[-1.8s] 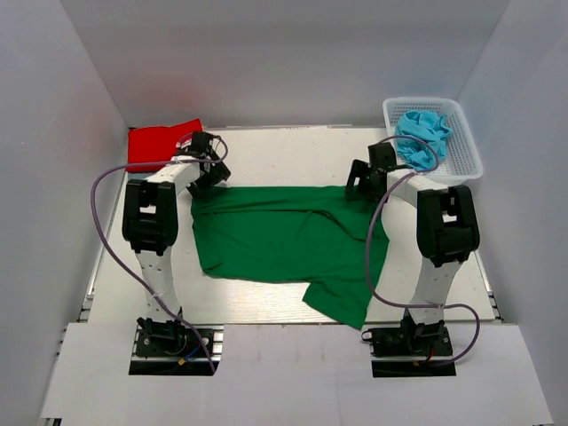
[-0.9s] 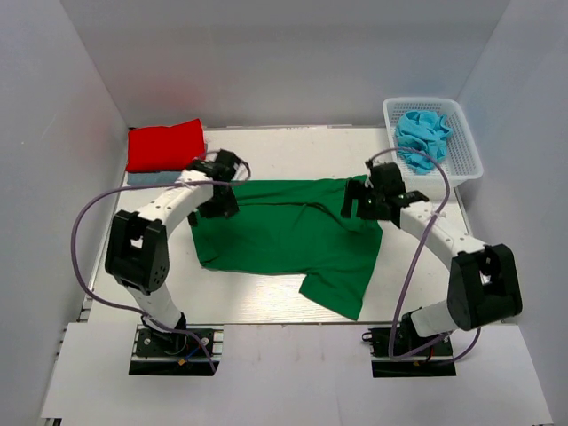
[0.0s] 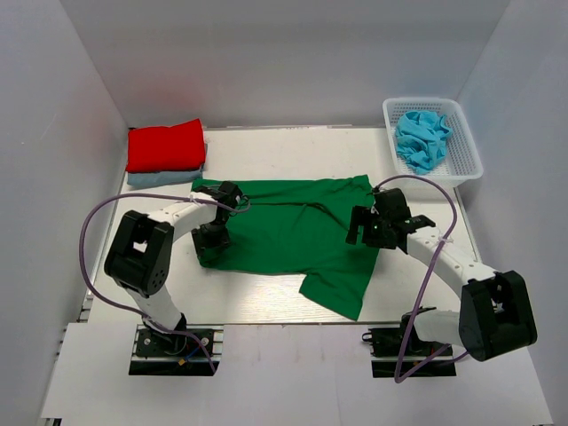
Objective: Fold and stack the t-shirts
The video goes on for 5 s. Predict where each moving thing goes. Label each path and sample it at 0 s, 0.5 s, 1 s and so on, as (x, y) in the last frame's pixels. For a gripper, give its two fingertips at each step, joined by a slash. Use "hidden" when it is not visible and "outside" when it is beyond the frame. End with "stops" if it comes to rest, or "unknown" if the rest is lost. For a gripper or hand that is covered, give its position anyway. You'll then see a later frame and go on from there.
green t-shirt: (289, 236) (289, 237) (289, 239) (287, 242) (283, 243) (279, 239) (283, 228) (283, 222) (281, 221) (277, 223) (273, 228)
robot's left gripper: (201, 256)/(217, 252) (201, 258)/(201, 258) (190, 268)/(190, 268) (198, 276)/(198, 276) (192, 288)/(192, 288) (193, 288)/(193, 288) (195, 268)/(195, 268) (189, 241)/(189, 241) (179, 235)/(189, 210) (188, 220)/(203, 196) (204, 252)/(223, 232)
robot's right gripper: (348, 240)/(373, 243) (350, 245)/(376, 248) (351, 271)/(377, 276) (344, 303)/(370, 308) (352, 308)/(352, 308) (349, 256)/(349, 256) (350, 209)/(350, 209) (348, 194)/(348, 194) (337, 169)/(353, 174) (337, 201)/(357, 207) (326, 194)/(345, 201)

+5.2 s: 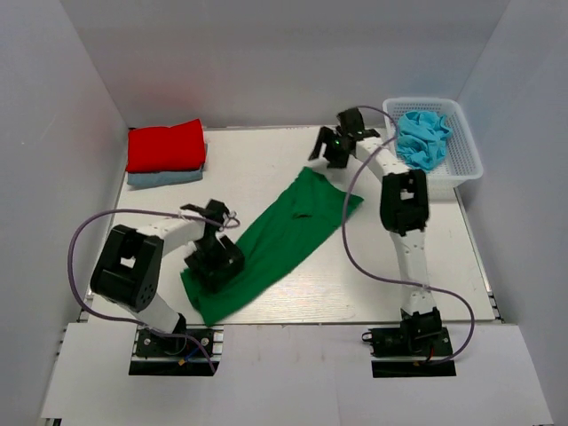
green t-shirt: (269, 245) (273, 261) (273, 261) (282, 234) (295, 190) (297, 185) (297, 185) (297, 193) (295, 219) (296, 210) (297, 201)
robot's left gripper: (215, 290)/(240, 273) (261, 266)/(290, 259) (211, 221)/(242, 207) (200, 207)/(228, 193) (208, 236)/(235, 224) (216, 233)/(242, 223) (228, 236)/(246, 228) (247, 239)/(247, 239) (257, 289)/(257, 289) (269, 247)/(269, 247) (272, 203)/(272, 203)
robot's right gripper: (309, 160)/(326, 167) (281, 143)/(300, 146) (287, 209)/(313, 210) (290, 219)/(315, 220) (316, 157)/(338, 155) (289, 175)/(314, 176) (276, 234)/(300, 242) (280, 256)/(280, 256) (309, 293)/(309, 293) (313, 268)/(313, 268) (319, 221)/(319, 221)

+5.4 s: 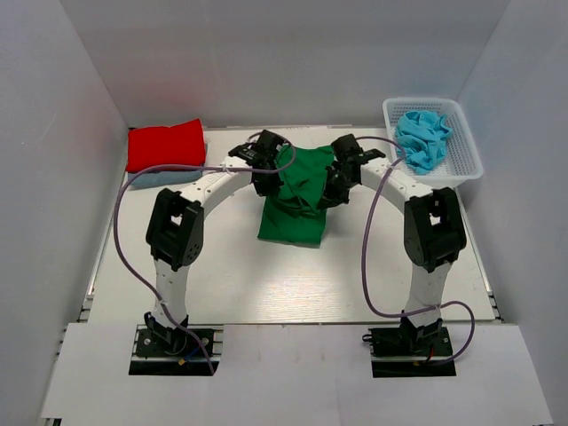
green t-shirt: (297, 194) (297, 194) (297, 194) (299, 194) (296, 205) (290, 218) (289, 219) (289, 211) (291, 204) stops
robot's left gripper: (275, 193)/(275, 193) (260, 177)/(284, 165) (246, 236)/(271, 228) (259, 239)/(274, 235) (267, 245)/(267, 245) (264, 238)/(264, 238) (262, 208)/(262, 208) (263, 189)/(263, 189) (250, 176)/(273, 164) (266, 173)/(290, 162) (266, 189)/(287, 178)
robot's right gripper: (319, 207)/(319, 207) (311, 182)/(330, 191) (317, 225)/(339, 231) (313, 238)/(320, 240) (316, 248)/(316, 248) (319, 250)/(319, 250) (317, 211)/(317, 211) (316, 194)/(316, 194) (306, 162)/(322, 172) (304, 161)/(319, 166) (296, 182)/(307, 190)

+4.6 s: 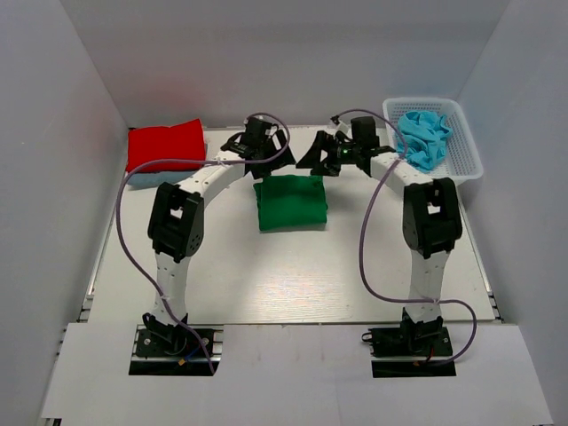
green t-shirt: (291, 202) (291, 202) (291, 202) (291, 202) (291, 202) (291, 200) (268, 185) (219, 139) (184, 127) (171, 140) (169, 141)
robot's left gripper: (270, 173)/(294, 162) (265, 189)/(286, 177) (258, 172)/(282, 163) (252, 201)/(277, 193) (252, 209)/(276, 202) (274, 197)/(274, 197) (255, 166)/(256, 166) (211, 123)/(212, 123) (172, 115)/(173, 115) (141, 128)/(160, 127) (133, 127)/(159, 121)
robot's right gripper: (297, 166)/(311, 172) (297, 182)/(308, 190) (306, 160)/(321, 164) (322, 175)/(343, 178) (328, 182)/(349, 184) (334, 191)/(356, 193) (346, 220)/(370, 222) (349, 226)/(373, 230) (345, 212)/(369, 216) (343, 204)/(367, 209) (343, 195)/(368, 198)

